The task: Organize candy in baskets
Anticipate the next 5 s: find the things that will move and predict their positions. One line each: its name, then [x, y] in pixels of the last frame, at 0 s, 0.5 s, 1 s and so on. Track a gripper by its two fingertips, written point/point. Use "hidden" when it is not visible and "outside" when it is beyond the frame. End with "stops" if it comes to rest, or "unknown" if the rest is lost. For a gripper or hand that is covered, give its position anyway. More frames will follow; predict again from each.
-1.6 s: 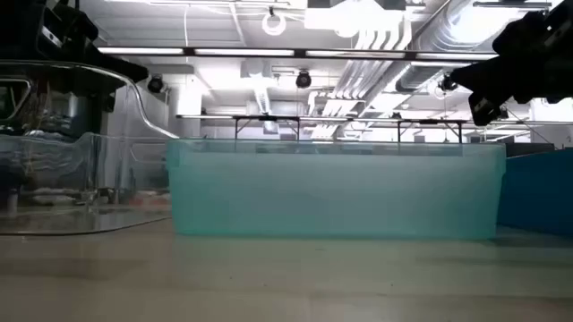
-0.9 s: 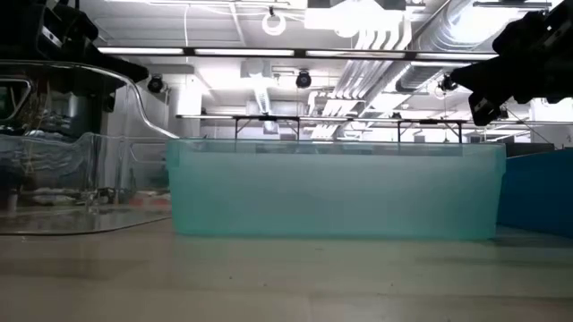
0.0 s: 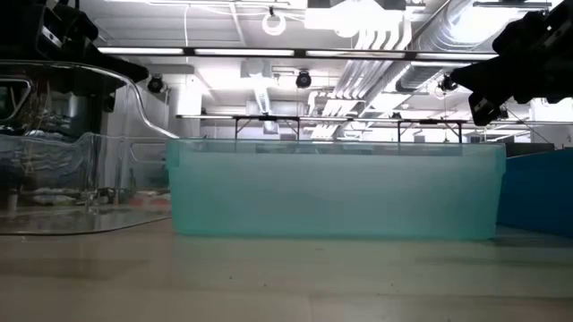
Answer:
robot's right gripper: [451, 81]/[451, 81] [451, 81]/[451, 81] [451, 81]/[451, 81] [451, 81]/[451, 81] [451, 81]/[451, 81] [451, 81]/[451, 81] [451, 81]/[451, 81] [451, 81]/[451, 81] [451, 81]/[451, 81] outside [400, 87]/[404, 90]

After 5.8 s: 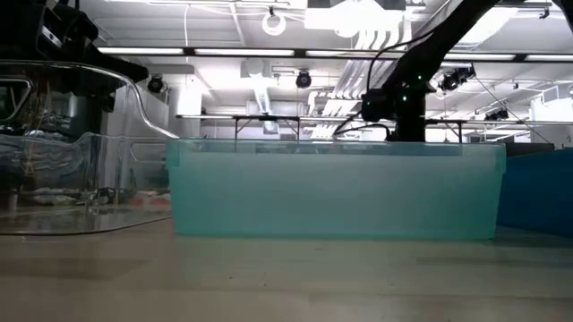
long brown candy bar: hidden hidden hidden [376, 100] [362, 53] [342, 75] [319, 144] [319, 216] stops
robot's left gripper: [147, 75]/[147, 75] [147, 75]/[147, 75] [147, 75]/[147, 75] [147, 75]/[147, 75] [147, 75]/[147, 75] [147, 75]/[147, 75] [147, 75]/[147, 75] [147, 75]/[147, 75] [147, 75]/[147, 75] [146, 33]/[146, 33] [166, 3]/outside
robot's right gripper: [403, 189]/[418, 188] [400, 198]/[416, 198] [408, 200]/[410, 200] [383, 106]/[383, 106] [362, 56]/[362, 56] [376, 105]/[376, 105] [344, 144]/[344, 144] [354, 150]/[343, 155] [406, 88]/[395, 97] [436, 70]/[441, 85] [406, 59]/[414, 72]

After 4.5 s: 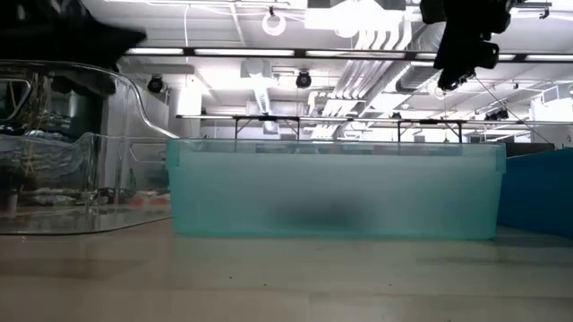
robot's left gripper: [146, 33]/[146, 33] [166, 3]/outside [163, 81]/[176, 79] [109, 155]/[123, 161] [113, 185]/[122, 191] [112, 192]/[118, 201] [119, 184]/[119, 184] [154, 140]/[154, 140] [180, 152]/[180, 152] [177, 188]/[180, 189] [187, 183]/[195, 183]
robot's right gripper: [436, 70]/[441, 85] [406, 59]/[414, 72] stops

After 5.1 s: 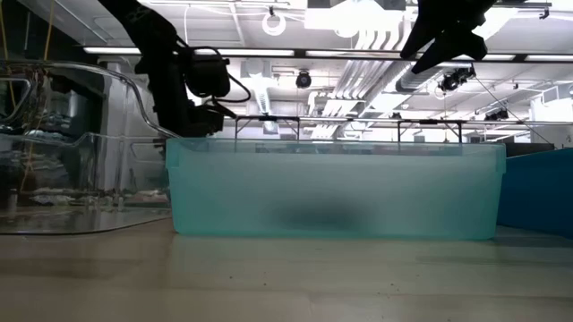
brown candy bar with pale end: hidden hidden hidden [254, 102] [294, 169] [318, 210] stops
robot's left gripper: [186, 183]/[193, 184] [193, 188]/[188, 193] [194, 199]/[190, 202] [271, 58]/[271, 57] [291, 103]/[291, 94] [277, 84]/[277, 66] [219, 71]/[224, 63] [165, 148]/[174, 144] [161, 185]/[170, 180] [160, 200]/[168, 198] [164, 204]/[167, 208]

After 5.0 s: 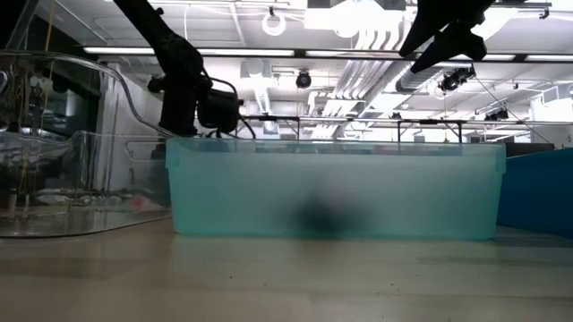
small dark brown candy: hidden hidden hidden [147, 28] [100, 72] [74, 215] stops
robot's left gripper: [164, 204]/[167, 208] [174, 205]/[175, 205] [201, 137]/[201, 137] [187, 19]/[187, 19] [118, 62]/[118, 61] [134, 86]/[129, 66] [202, 16]/outside [203, 22]/[210, 5] [203, 24]/[210, 7] [203, 24]/[210, 8] [207, 22]/[213, 8]
robot's right gripper: [402, 57]/[413, 71] [402, 57]/[413, 71] [402, 57]/[413, 71] [402, 57]/[413, 71] [402, 57]/[413, 71] [401, 55]/[413, 71] [397, 80]/[413, 90] [444, 180]/[460, 179] [437, 210]/[449, 206] [455, 202]/[456, 202] [391, 103]/[391, 103]

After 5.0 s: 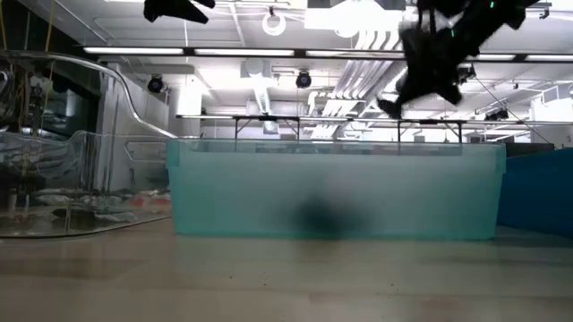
small grey wrapped candy: [389, 108] hidden hidden hidden [245, 4] [201, 87] [157, 171] [140, 204] stops
robot's left gripper: [207, 22]/[213, 8] outside outside outside outside [181, 78]/[181, 78] [133, 122]/[135, 110] [141, 106]/[158, 103] [79, 176]/[106, 181] [75, 198]/[103, 201] [95, 201]/[112, 201]
robot's right gripper: [391, 103]/[391, 103] outside outside outside outside [338, 35]/[342, 50] [340, 38]/[344, 53] [340, 41]/[345, 55] [344, 54]/[350, 66] [357, 68]/[363, 78] [359, 69]/[366, 80]

